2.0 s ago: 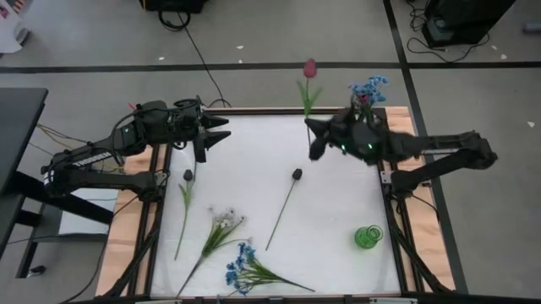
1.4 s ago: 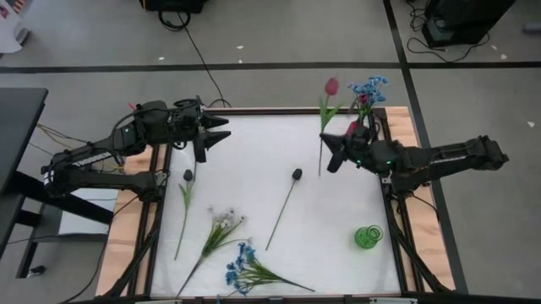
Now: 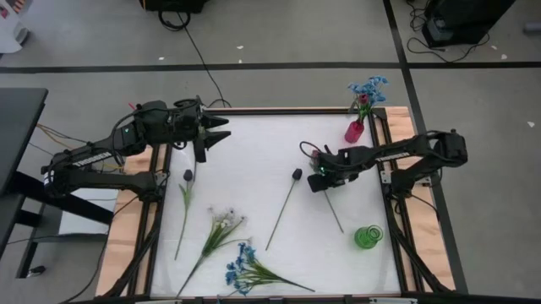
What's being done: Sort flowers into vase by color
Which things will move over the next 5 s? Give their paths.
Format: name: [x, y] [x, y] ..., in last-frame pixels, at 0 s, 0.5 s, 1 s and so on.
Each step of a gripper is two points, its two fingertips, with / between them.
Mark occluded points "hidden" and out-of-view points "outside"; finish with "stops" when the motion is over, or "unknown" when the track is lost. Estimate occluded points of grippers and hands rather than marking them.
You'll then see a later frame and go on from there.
red tulip with leaves: [326, 188] [326, 188] [315, 169] [356, 122] [389, 98] [398, 96] [391, 96] [381, 95] [371, 101] [364, 107] [362, 113]
robot's right gripper: [318, 187]/[327, 185] [317, 181]/[322, 178] [307, 166]/[308, 166] [341, 117]/[342, 117] [394, 96]/[394, 96] [389, 93]/[389, 93] [388, 91]/[388, 91] [377, 90]/[377, 90] [366, 98]/[367, 98] [358, 104]/[362, 103] [359, 107]/[364, 106]

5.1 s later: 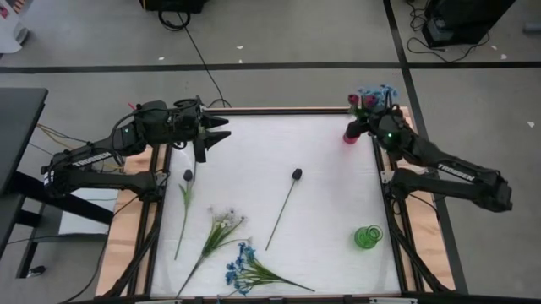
robot's right gripper: [357, 110]/[363, 108] [365, 119]/[376, 117] [351, 141]/[357, 137] [347, 144]/[350, 139] [314, 155]/[319, 152] [275, 180]/[281, 178] [276, 203]/[282, 201] [281, 227]/[285, 220] [276, 239]/[278, 231] [289, 264]/[286, 255] [294, 275]/[294, 264]

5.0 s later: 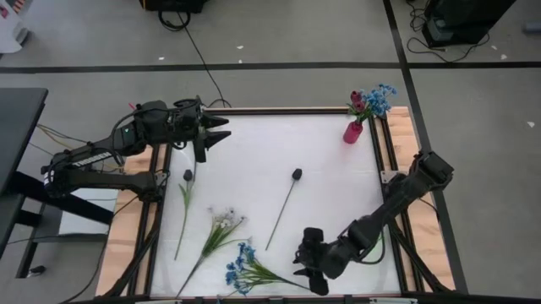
blue flower bunch with stray sprig: [257, 273] [257, 273] [256, 281] [249, 258] [253, 216] [265, 175] [263, 176] [257, 186] [256, 188] [258, 186] [255, 162]
robot's right gripper: [294, 275]/[294, 264] [285, 289]/[282, 278] [286, 279]/[285, 272] [278, 261]/[278, 260] [286, 228]/[286, 227] [296, 196]/[296, 195] [284, 191]/[285, 190] [277, 209]/[280, 206] [266, 202]/[270, 191] [265, 202]/[269, 194] [257, 182]/[257, 181]

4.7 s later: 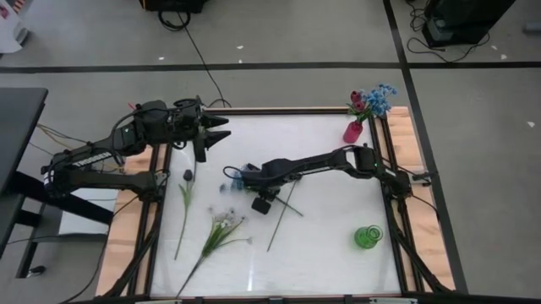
blue flower bunch with stray sprig: [260, 185] [252, 146] [307, 86] [362, 25] [387, 36] [394, 48] [376, 61] [360, 72] [353, 70] [352, 65] [352, 59]
pink vase: [353, 132] [353, 132] [353, 132] [353, 132] [353, 132] [353, 132] [353, 133] [352, 134] [347, 131] [344, 131] [342, 133]
blue flower bunch: [372, 107] [372, 107] [372, 107] [372, 107] [372, 107] [372, 108] [371, 110] [370, 112] [367, 111] [363, 110] [360, 110]
robot's right gripper: [267, 198]/[268, 196] [259, 159]/[259, 158] [298, 89]/[299, 89] [353, 38]/[353, 38] [385, 49]/[385, 49] [386, 62]/[386, 62] [366, 74]/[367, 74] [356, 85]/[356, 84] [347, 82]/[347, 81] [339, 92]/[339, 92] [338, 85]/[338, 84]

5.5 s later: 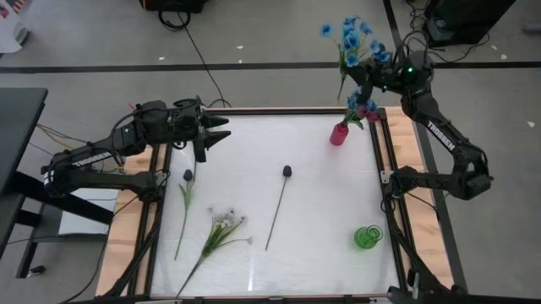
red tulip with leaves: [357, 122] [357, 122] [357, 122] [361, 120] [362, 120] [365, 119] [368, 119] [369, 119] [368, 119] [365, 119] [362, 118]
blue flower bunch with stray sprig: [352, 52] [323, 75] [311, 91] [329, 86] [332, 84] [334, 84] [340, 86] [347, 90] [346, 91] [342, 95] [337, 100]
red tulip: [352, 122] [352, 122] [352, 122] [357, 119] [358, 119] [361, 120] [364, 120] [364, 120] [363, 120] [361, 120] [358, 120]
robot's right gripper: [341, 66]/[341, 65] [320, 88]/[320, 87] [318, 96]/[318, 96] [332, 93]/[333, 93] [338, 90]/[339, 90] [339, 96]/[340, 95] [346, 94]/[347, 94] [348, 98]/[349, 98] [346, 96]/[347, 95] [344, 100]/[345, 100] [338, 109]/[339, 109]

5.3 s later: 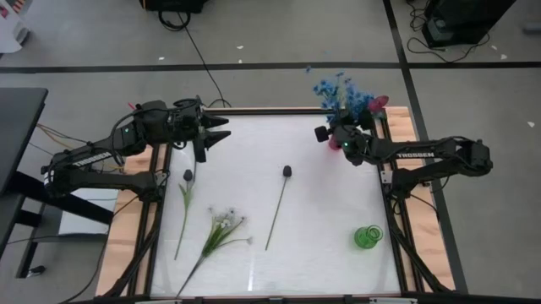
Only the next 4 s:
blue flower bunch with stray sprig: [334, 102] [326, 111] [328, 113] [325, 116] [324, 117] stops
robot's right gripper: [334, 111]/[337, 110] [326, 114]/[331, 112] [330, 115]/[337, 113] [324, 122]/[333, 120] [337, 116]/[345, 116] [332, 129]/[340, 129] [335, 141]/[342, 138] [340, 174]/[345, 168] [323, 167]/[328, 164]

